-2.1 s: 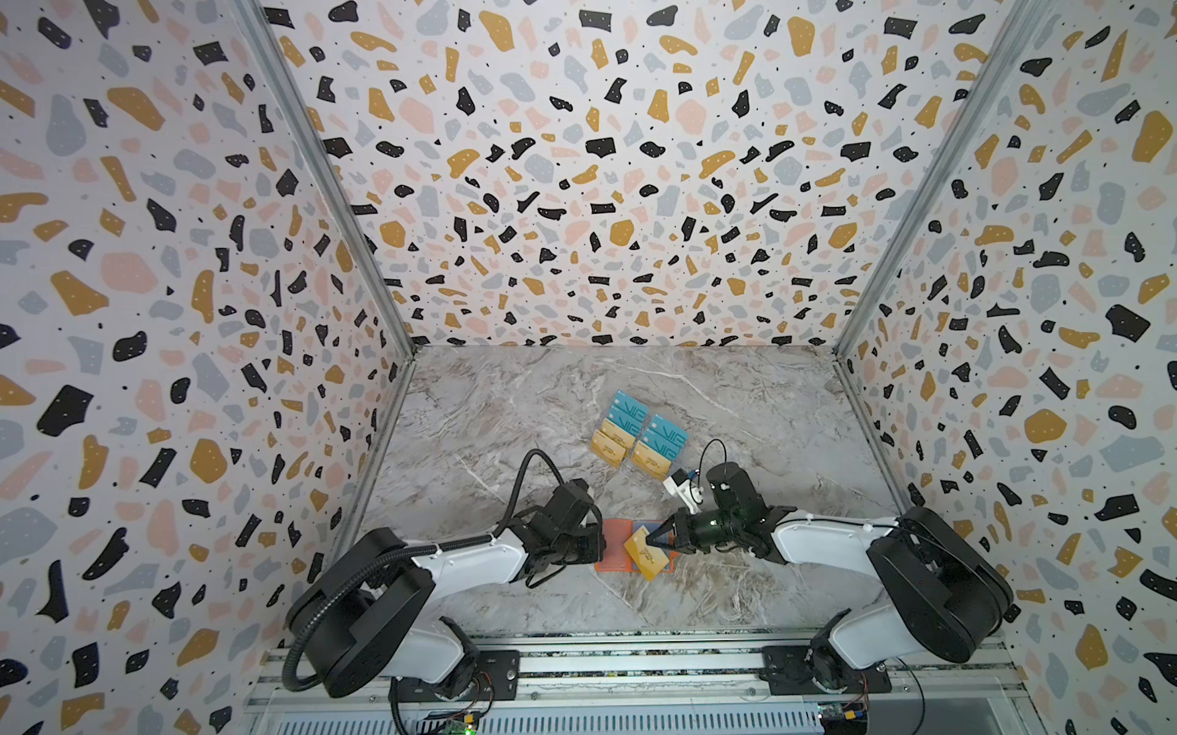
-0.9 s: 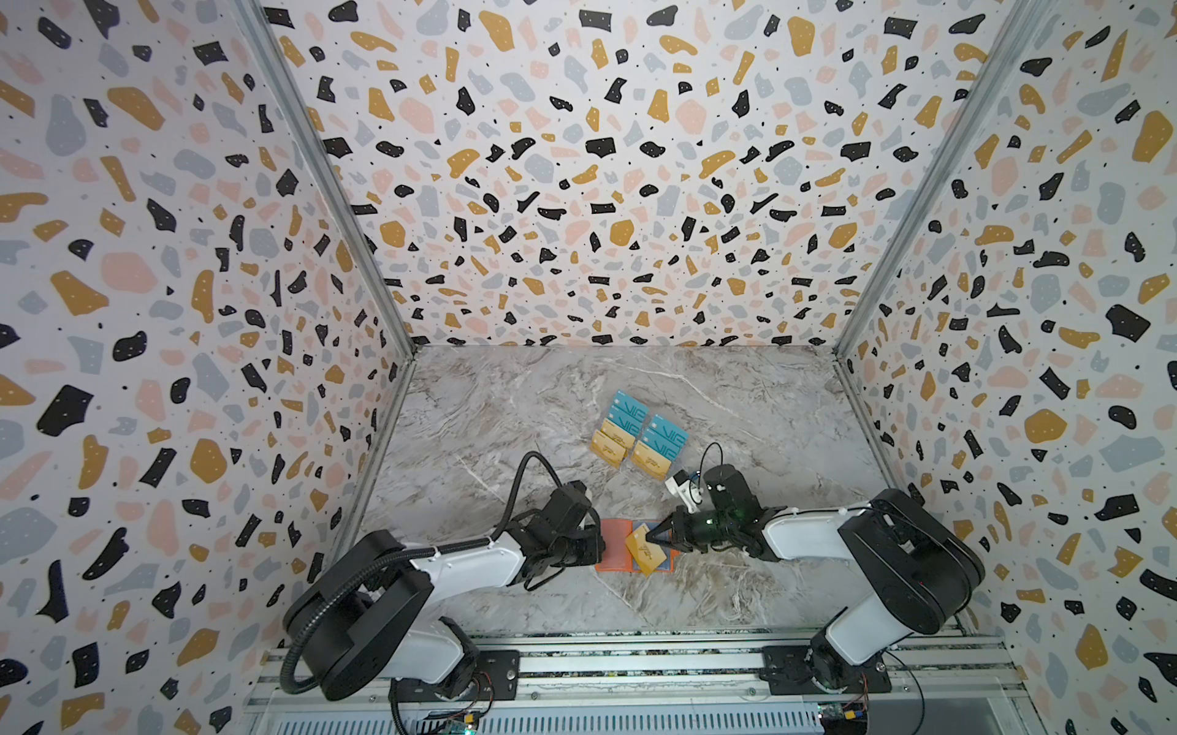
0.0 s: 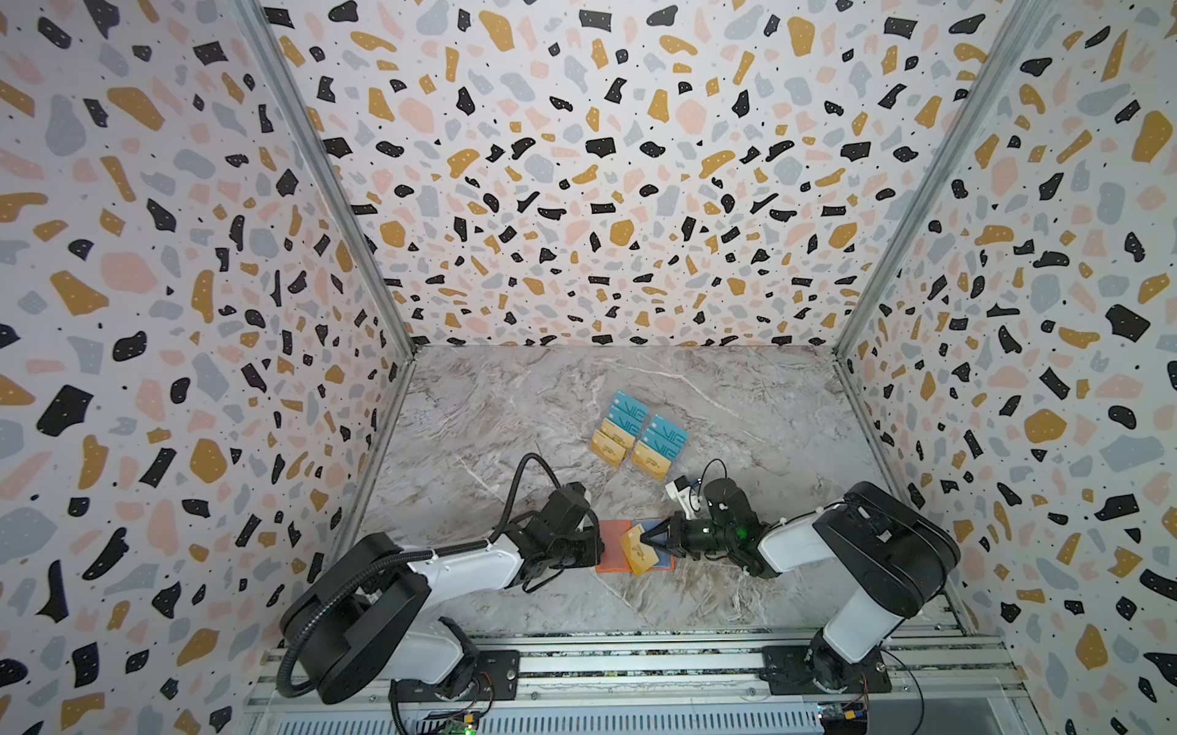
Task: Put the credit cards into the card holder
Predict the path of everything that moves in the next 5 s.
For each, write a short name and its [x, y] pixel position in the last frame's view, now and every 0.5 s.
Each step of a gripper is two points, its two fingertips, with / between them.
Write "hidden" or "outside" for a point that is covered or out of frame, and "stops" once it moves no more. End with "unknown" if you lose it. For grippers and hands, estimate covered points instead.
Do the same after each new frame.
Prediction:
robot's right gripper: [642, 538]/[642, 538] [642, 538]/[642, 538] [643, 536]/[643, 536] [643, 534]/[643, 534] [641, 533]/[641, 533] [639, 533]/[639, 533] [629, 533]/[630, 534] [622, 529]/[636, 532] [628, 532]/[648, 531] [622, 540]/[642, 538] [610, 547]/[629, 545]

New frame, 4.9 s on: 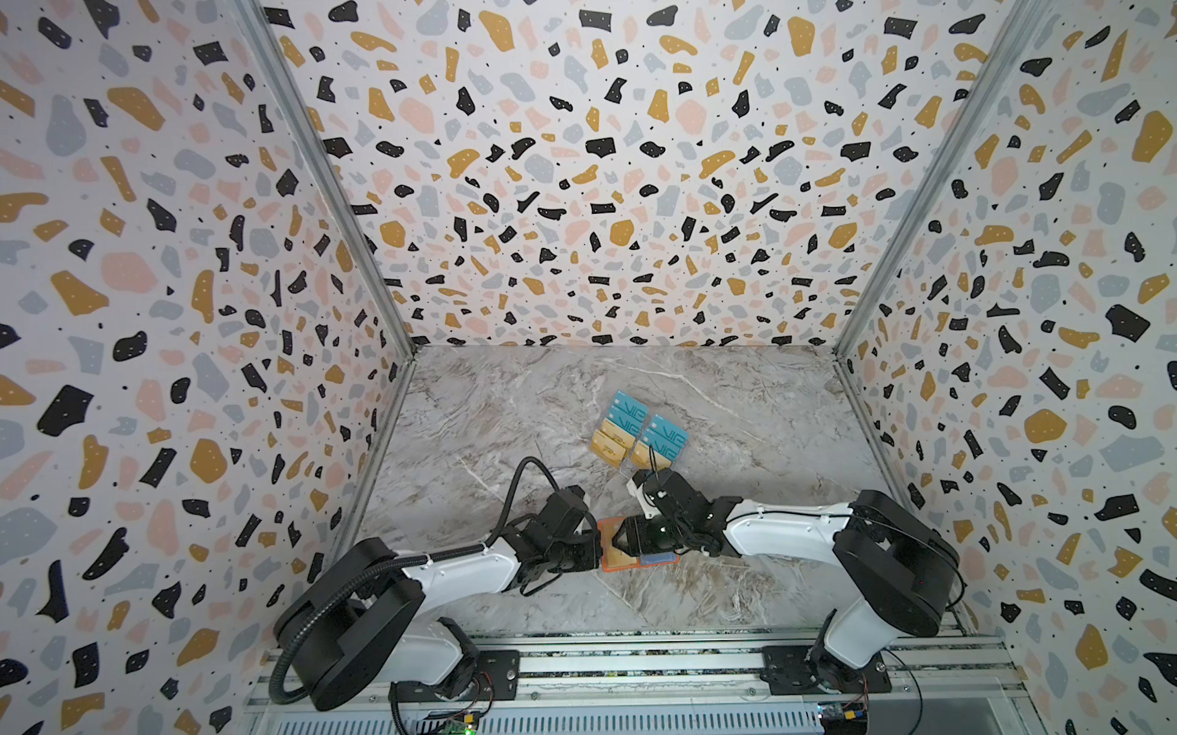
robot's left gripper: [601, 552]/[601, 552] [599, 555]/[600, 555] [604, 541]/[605, 541] [618, 523]/[622, 523] [643, 527]/[653, 525] [645, 531]/[656, 529] [646, 533]/[657, 531] [647, 535]/[657, 532] [649, 541]/[658, 535] [647, 532]/[656, 527] [649, 527]/[657, 523]
robot's right gripper: [613, 542]/[631, 541] [609, 545]/[627, 545] [631, 531]/[647, 531] [651, 528]/[657, 527] [662, 534]/[667, 533] stops

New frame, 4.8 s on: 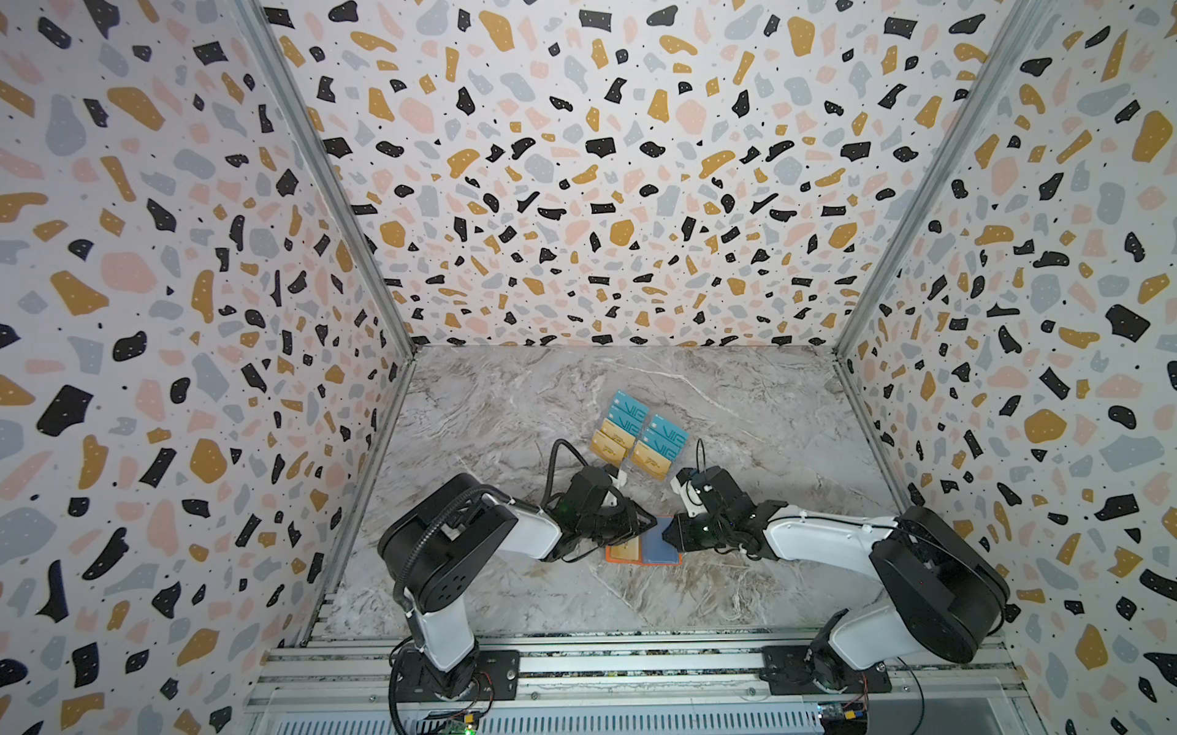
robot's left gripper: [647, 527]/[656, 523] [648, 534]/[656, 530] [654, 535]/[660, 531] [654, 534]/[654, 533] [652, 536]/[652, 536] [649, 538]/[657, 531] [637, 537]/[655, 528] [622, 523]/[638, 515] [613, 532]/[619, 530] [608, 544]/[611, 543] [608, 544]/[611, 543]
robot's right gripper: [662, 535]/[667, 535] [662, 535]/[667, 535] [664, 530]/[669, 530] [676, 531]/[681, 532] [670, 533]/[674, 533] [661, 538]/[666, 538] [653, 539]/[658, 539] [637, 542]/[641, 541] [630, 550]/[632, 550] [617, 520]/[621, 519] [595, 427]/[605, 423]

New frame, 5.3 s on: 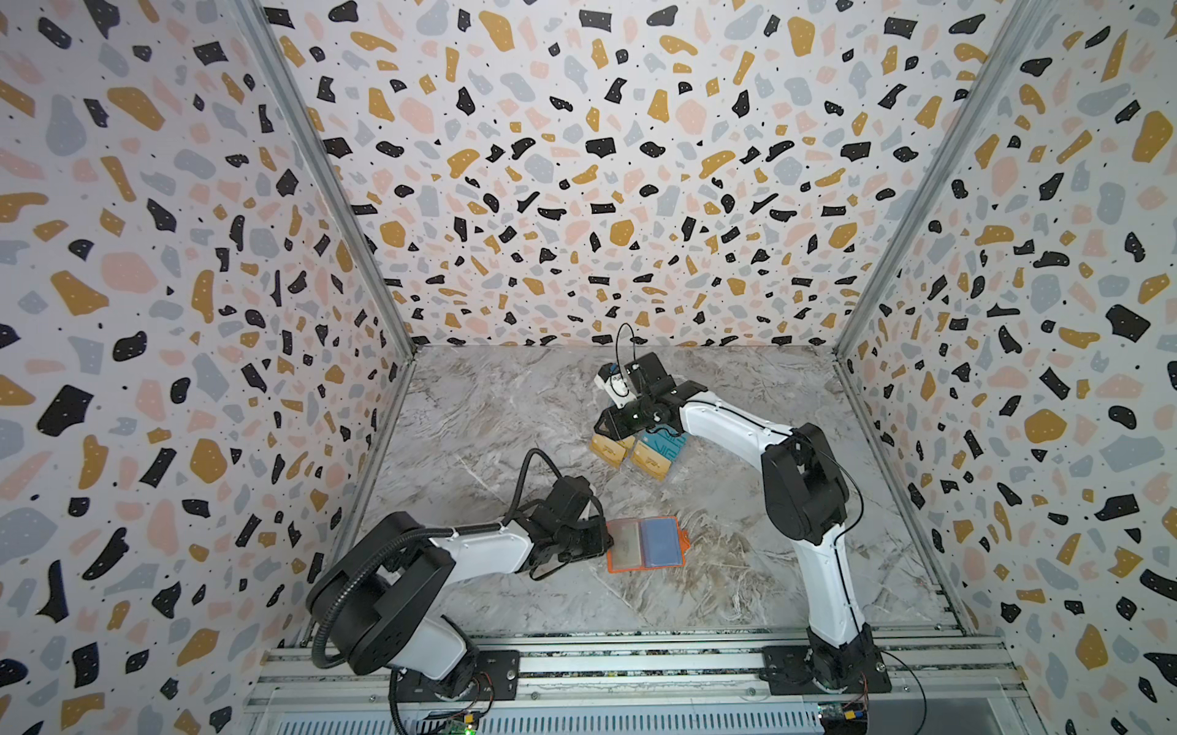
yellow credit card: [607, 448] [607, 448] [607, 448] [607, 448] [607, 448] [607, 448] [607, 448] [607, 445] [611, 435] [641, 485] [661, 542]
robot's right gripper: [594, 429]/[603, 424] [599, 434]/[608, 429] [599, 443]/[603, 440] [599, 437]/[602, 435] [600, 441]/[605, 437] [600, 443]/[603, 440] [600, 443]/[600, 443] [601, 437]/[601, 437] [610, 416]/[610, 416] [646, 482]/[647, 482] [669, 530]/[669, 530]

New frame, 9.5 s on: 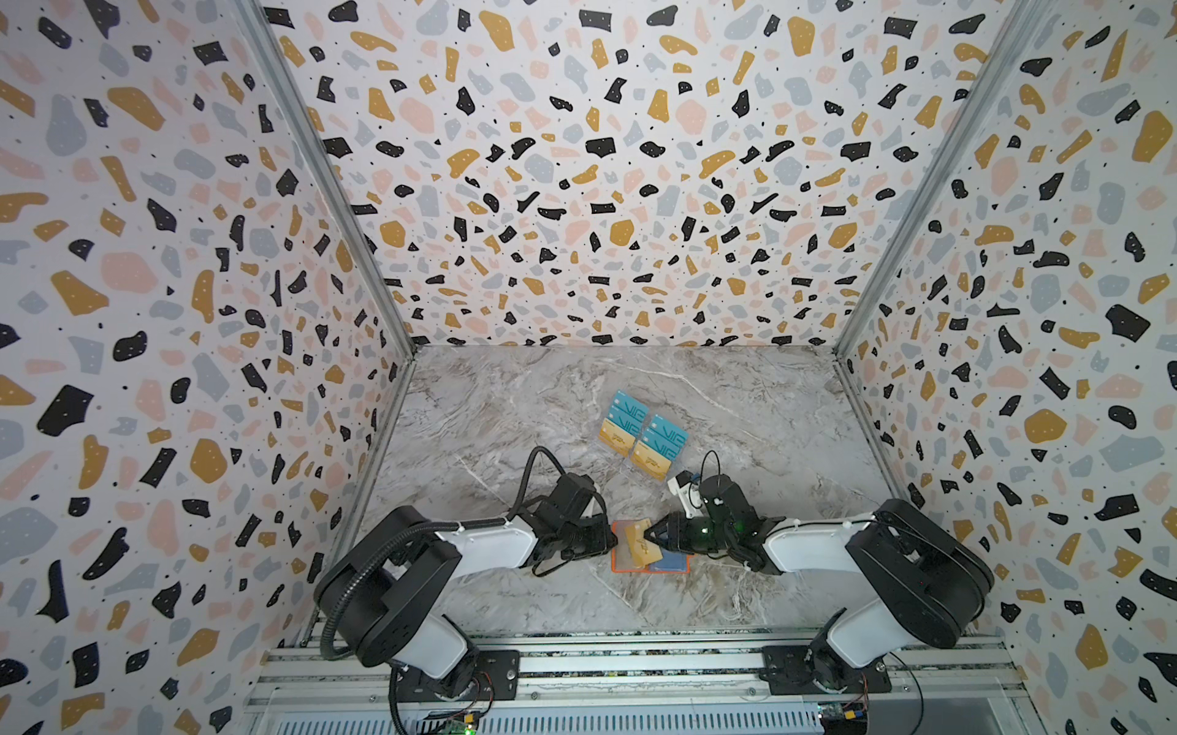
robot's left gripper: [611, 544]/[616, 543] [611, 544]/[616, 543] [609, 547]/[614, 546] [609, 546]/[614, 545] [609, 546]/[614, 545] [604, 541]/[611, 539] [588, 507]/[599, 505] [640, 517]/[649, 516] [646, 533]/[655, 531] stops
robot's right gripper: [646, 533]/[652, 535] [647, 544]/[657, 546] [631, 554]/[643, 554] [623, 551]/[635, 551] [621, 553]/[635, 551] [635, 544]/[654, 540] [645, 531]/[658, 528] [650, 532]/[654, 531] [666, 542]/[669, 541] stops

